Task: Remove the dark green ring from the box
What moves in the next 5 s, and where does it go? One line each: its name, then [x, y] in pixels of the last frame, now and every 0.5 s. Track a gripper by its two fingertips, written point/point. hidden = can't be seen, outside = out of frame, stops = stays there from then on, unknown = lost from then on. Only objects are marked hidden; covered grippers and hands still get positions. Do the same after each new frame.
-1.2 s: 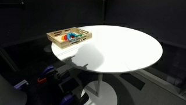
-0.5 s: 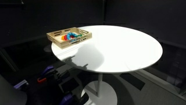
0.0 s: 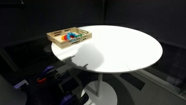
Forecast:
black robot gripper: outside outside outside [81, 2]/[93, 2] [78, 10]/[91, 10] [78, 12]/[91, 12] [78, 18]/[89, 18] [77, 27]/[88, 28] [77, 31]/[86, 32] [78, 35]/[86, 35] [79, 36]/[84, 37]

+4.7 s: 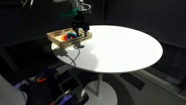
dark green ring: [78, 36] [80, 37] [80, 37] [84, 37] [90, 38] [95, 39] [97, 47] [99, 50] [102, 53] stops
black robot gripper: [78, 36]/[86, 37] [81, 37]/[83, 38] [82, 37]/[84, 38] [86, 38]/[88, 39] [91, 39]/[93, 40] [97, 40]/[98, 41] [98, 46]/[99, 47] [95, 43]/[100, 45] [91, 37]/[100, 41] [88, 27]/[99, 30] [87, 18]/[98, 19]

